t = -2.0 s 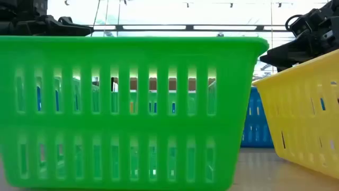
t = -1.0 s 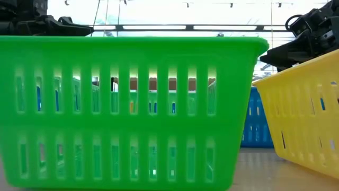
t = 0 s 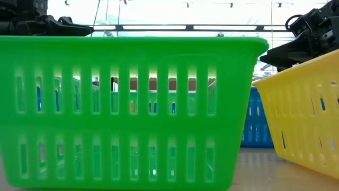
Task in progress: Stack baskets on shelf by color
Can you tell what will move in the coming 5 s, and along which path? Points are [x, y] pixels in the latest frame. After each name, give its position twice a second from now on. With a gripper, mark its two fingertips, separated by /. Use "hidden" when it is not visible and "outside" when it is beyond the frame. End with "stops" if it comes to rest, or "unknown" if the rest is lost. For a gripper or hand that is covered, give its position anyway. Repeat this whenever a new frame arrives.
yellow plastic basket: [117, 111] [117, 111] [117, 111] [117, 111] [117, 111] [117, 111] [117, 111] [117, 109] [118, 105] [130, 73] [141, 43]
robot's left gripper: [94, 30]/[91, 31] [94, 30]/[91, 31] [94, 30]/[91, 31] [94, 29]/[90, 26] [97, 47]/[93, 42] [115, 74]/[111, 70] [109, 98]/[101, 96] [100, 112]/[97, 113] [108, 99]/[108, 99] [122, 46]/[122, 46] [135, 44]/[134, 44]
robot's right gripper: [267, 54]/[260, 59] [267, 54]/[260, 59] [267, 54]/[260, 59] [267, 54]/[260, 59] [265, 47]/[259, 53] [258, 42]/[255, 45] [258, 48]/[255, 52] [258, 51]/[255, 56] stops

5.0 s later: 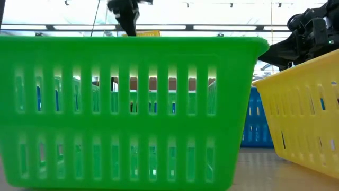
blue plastic basket: [166, 112] [166, 112] [166, 112] [166, 112] [166, 112] [166, 112] [166, 112] [166, 112] [166, 112] [169, 106] [185, 74]
robot's left gripper: [135, 44]/[134, 44] [134, 68]/[134, 68] [130, 68]/[129, 68] [132, 57]/[131, 57] [162, 48]/[161, 46] [168, 69]/[168, 67] [164, 108]/[164, 108] [177, 94]/[177, 95] [165, 106]/[163, 109] [168, 111]/[168, 111] [176, 65]/[176, 65]
robot's right gripper: [258, 53]/[255, 57] [258, 55]/[255, 60] [259, 56]/[255, 61] [258, 56]/[255, 61] [259, 57]/[255, 61] [259, 57]/[255, 62] [259, 61]/[256, 65] stops

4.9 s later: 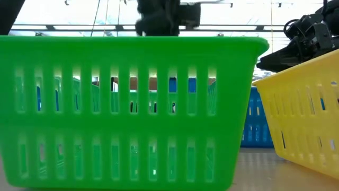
blue plastic basket: [183, 83] [190, 46] hidden hidden hidden hidden hidden hidden hidden hidden hidden
robot's left gripper: [175, 75]/[175, 75] [182, 46]/[182, 46] [170, 62]/[170, 62] [169, 64]/[169, 64] [170, 63]/[170, 63] [170, 62]/[171, 63] [171, 61]/[171, 62] [183, 37]/[184, 37] [201, 22]/[201, 19] [170, 19]/[169, 8] [152, 63]/[149, 58]
robot's right gripper: [260, 61]/[256, 66] [260, 61]/[256, 66] [260, 63]/[257, 68] [260, 64]/[257, 68] [260, 64]/[257, 68] [260, 64]/[257, 68] [260, 64]/[257, 69] [260, 64]/[257, 69] [260, 64]/[257, 69] [260, 68]/[257, 73] [262, 73]/[259, 78]

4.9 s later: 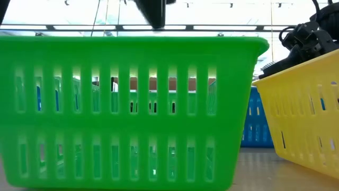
green plastic basket: [125, 111] [125, 111] [154, 113] [170, 114] [168, 115] [168, 115] [168, 115] [168, 115] [200, 72] [218, 39] [216, 47]
robot's left gripper: [158, 39]/[155, 30] [154, 81]/[152, 80] [162, 111]/[160, 113] [165, 115]/[164, 119] [168, 100]/[168, 102] [171, 84]/[173, 85] [168, 95]/[172, 96] [157, 126]/[159, 128] [200, 72]/[200, 71] [219, 46]/[219, 46] [222, 48]/[222, 48]
robot's right gripper: [263, 73]/[259, 78] [262, 74]/[259, 79] [263, 74]/[259, 79] [263, 77]/[259, 81] [263, 77]/[259, 81] [263, 77]/[259, 81] [263, 76]/[259, 80] [263, 77]/[259, 81] [263, 77]/[259, 81] [262, 77]/[259, 82] [260, 80]/[258, 85]

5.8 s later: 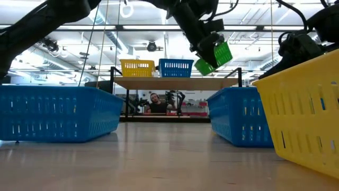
green plastic basket: [213, 59] [213, 67] stops
robot's left gripper: [216, 66]/[216, 66] [216, 68]/[218, 68] [216, 63]/[218, 64] [206, 19]/[207, 17] [187, 21]/[187, 19] [157, 17]/[157, 16] [140, 17]/[140, 17] [125, 20]/[125, 19] [123, 22]/[123, 21] [125, 15]/[125, 14] [125, 13]/[125, 12]
robot's right gripper: [259, 80]/[258, 86] [258, 80]/[258, 86] [258, 80]/[258, 87] [258, 83]/[258, 89] [258, 89]/[259, 95] [251, 70]/[251, 76] [231, 47]/[233, 50] [217, 50]/[218, 50] [220, 67]/[220, 67] [213, 66]/[214, 66] [208, 64]/[213, 65]

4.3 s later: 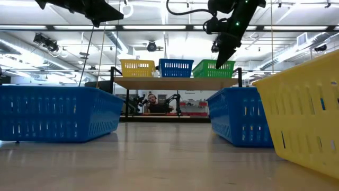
robot's left gripper: [124, 17]/[124, 16] [125, 13]/[125, 13] [125, 13]/[125, 12] [125, 13]/[125, 12] [125, 13]/[125, 12] [125, 13]/[125, 12] [125, 12]/[125, 11] [124, 12]/[124, 11] [121, 10]/[121, 9] stops
robot's right gripper: [217, 68]/[217, 67] [210, 64]/[213, 65] [208, 63]/[213, 65] [207, 63]/[212, 65] [196, 53]/[200, 56] [187, 44]/[190, 45] [174, 58]/[176, 58] [169, 64]/[172, 65] [173, 66]/[177, 67] stops

